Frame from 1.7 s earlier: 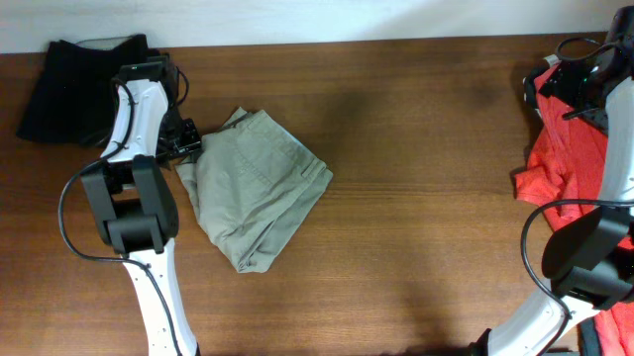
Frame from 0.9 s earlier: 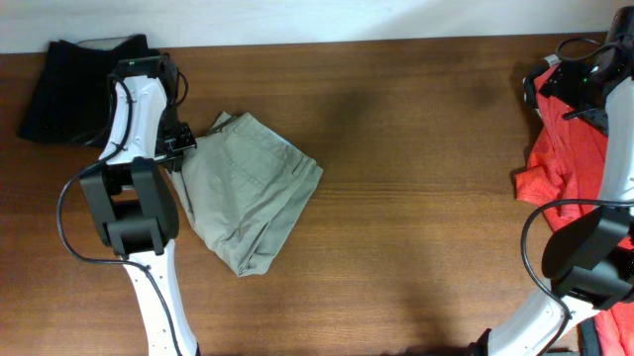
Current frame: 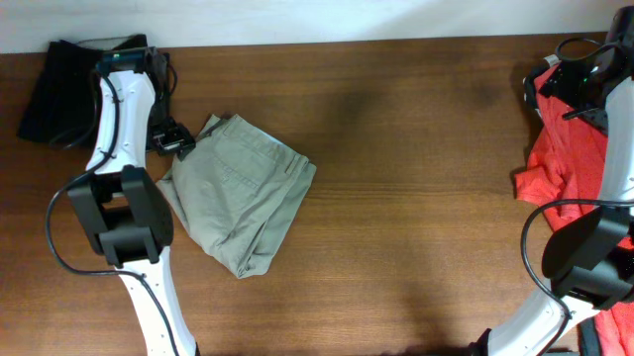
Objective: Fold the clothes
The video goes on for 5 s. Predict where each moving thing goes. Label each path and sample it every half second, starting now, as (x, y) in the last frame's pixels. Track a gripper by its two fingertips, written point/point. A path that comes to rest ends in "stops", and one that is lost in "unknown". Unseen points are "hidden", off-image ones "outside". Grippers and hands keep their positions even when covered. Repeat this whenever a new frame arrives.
khaki shorts: (239, 192) (239, 192) (239, 192) (239, 192) (239, 192) (246, 188) (282, 173) (303, 165) (306, 165) stops
robot's left gripper: (135, 176)/(180, 160) (135, 174)/(180, 157) (136, 173)/(180, 157) (136, 173)/(180, 156) (136, 173)/(180, 156) (138, 178)/(182, 162) (141, 174)/(184, 157) (220, 134)/(251, 123) (240, 135)/(265, 134) (249, 149)/(256, 150) (216, 161)/(231, 159)
robot's right gripper: (552, 92)/(597, 121) (519, 64)/(553, 96) (312, 132)/(340, 135) (286, 161)/(308, 160) (289, 164)/(309, 162) (302, 157)/(302, 157) (359, 139)/(360, 140) (370, 138)/(371, 138) stops

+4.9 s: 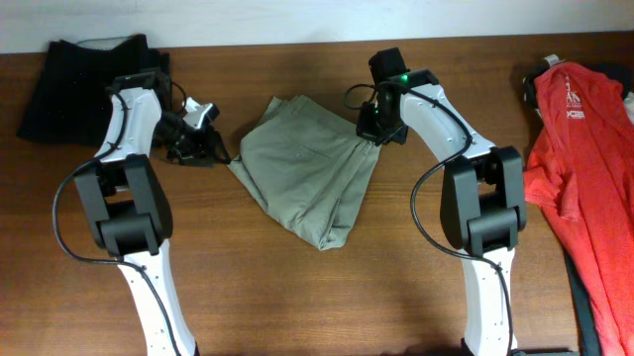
khaki shorts: (308, 169) (308, 169) (299, 168) (277, 165) (272, 164) (254, 170) (259, 169) (259, 169) (259, 169) (241, 174) (269, 166)
robot's left gripper: (214, 162)/(229, 159) (221, 162)/(237, 161) (230, 167)/(230, 167) (190, 180)/(190, 180) (165, 177)/(187, 173) (155, 159)/(199, 148) (142, 165)/(187, 151) (145, 169)/(188, 155) (147, 176)/(190, 162) stops
robot's right gripper: (371, 137)/(371, 137) (371, 137)/(371, 137) (371, 137)/(371, 137) (364, 136)/(364, 136) (350, 130)/(350, 130) (307, 133)/(308, 133) (302, 132)/(331, 127) (339, 120)/(371, 124) (322, 136)/(344, 136) (292, 149)/(293, 149) (356, 134)/(357, 134)

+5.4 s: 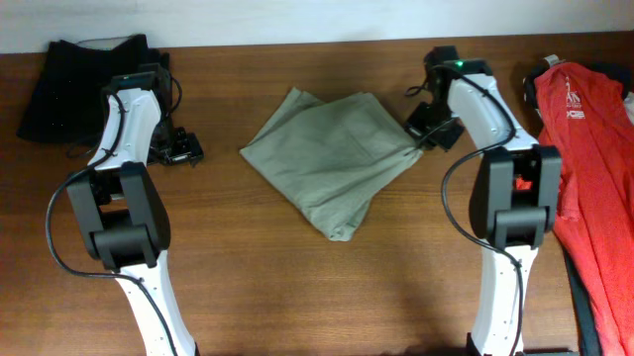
khaki shorts: (332, 158) (423, 170) (415, 179) (384, 181) (354, 184) (342, 185) (341, 185) (326, 185) (276, 183) (294, 184) (329, 179)
robot's left gripper: (148, 177)/(191, 164) (153, 174)/(195, 160) (156, 175)/(198, 160) (156, 179)/(198, 164) (157, 186)/(200, 170) (213, 197)/(251, 186) (213, 197)/(244, 192) (217, 201)/(217, 201) (152, 174)/(152, 174) (222, 141)/(222, 141) (300, 131)/(300, 131)
robot's right gripper: (422, 147)/(422, 147) (489, 139)/(490, 139) (331, 125)/(332, 125) (210, 166)/(255, 156) (391, 76)/(434, 94) (463, 69)/(501, 95) stops

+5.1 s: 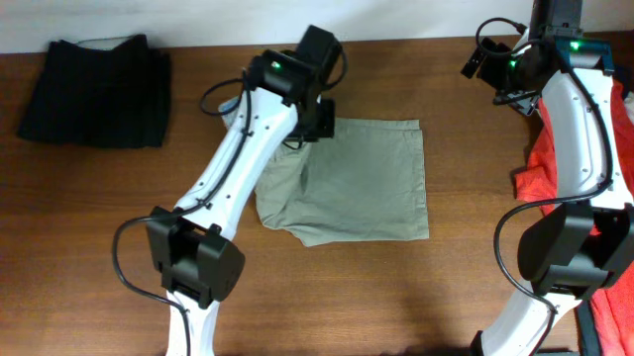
khaki shorts: (337, 178) (312, 174) (302, 172) (300, 172) (297, 174) (280, 186) (263, 198) (251, 208) (258, 211) (269, 214) (289, 216)
folded black garment: (97, 94) (97, 94) (97, 94) (97, 94) (96, 95) (93, 98) (90, 101) stops
robot's left gripper: (309, 136)/(309, 136) (213, 131)/(224, 128) (149, 143)/(197, 130) (138, 164)/(175, 145) (152, 190)/(185, 169) (175, 176)/(176, 175) (112, 165)/(112, 165) (185, 135)/(185, 135) (244, 169)/(244, 169) (267, 168)/(267, 168) (257, 163)/(257, 163)

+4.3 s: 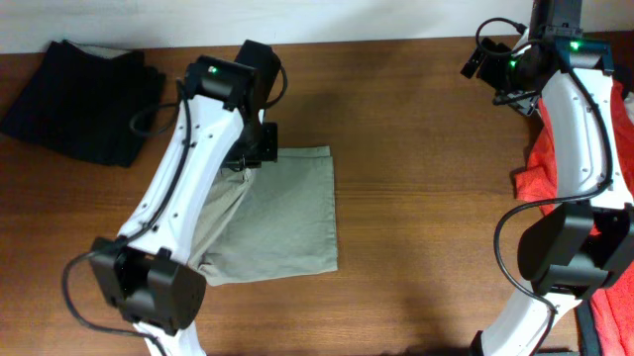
khaki shorts: (262, 213) (281, 215) (300, 218) (320, 220) (336, 222) (342, 226) (343, 226) (343, 226) (343, 226) (337, 211) (239, 118)
robot's left gripper: (252, 168)/(252, 168) (276, 176)/(276, 176) (258, 166)/(258, 166) (303, 172)/(303, 172) (373, 206)/(373, 206) (382, 221)/(404, 235) (266, 171)/(312, 174) (258, 208)/(302, 206) (272, 223)/(314, 224) (290, 204)/(290, 204) (194, 98)/(195, 99)
robot's right gripper: (463, 69)/(501, 95) (463, 69)/(501, 95) (463, 69)/(501, 95) (463, 69)/(501, 95) (456, 82)/(496, 103) (445, 106)/(483, 124) (476, 99)/(510, 123) stops

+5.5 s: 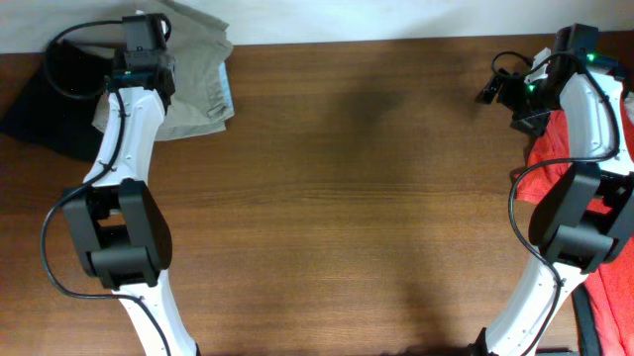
khaki shorts: (166, 69) (140, 67) (113, 65) (97, 74) (96, 82) stops
robot's left gripper: (137, 65)/(137, 65) (118, 65)/(118, 65) (84, 52)/(85, 52) (40, 80)/(49, 78) (45, 82)/(53, 80) (107, 112)/(107, 112) (66, 52)/(129, 45) (149, 86)/(204, 87) stops
robot's right gripper: (476, 99)/(510, 123) (476, 99)/(510, 123) (476, 99)/(510, 123) (476, 99)/(510, 123) (476, 99)/(510, 123) (476, 99)/(510, 123) (478, 93)/(512, 117) (466, 89)/(499, 111) (409, 175)/(460, 165) (402, 207)/(448, 187) (410, 239)/(455, 215)

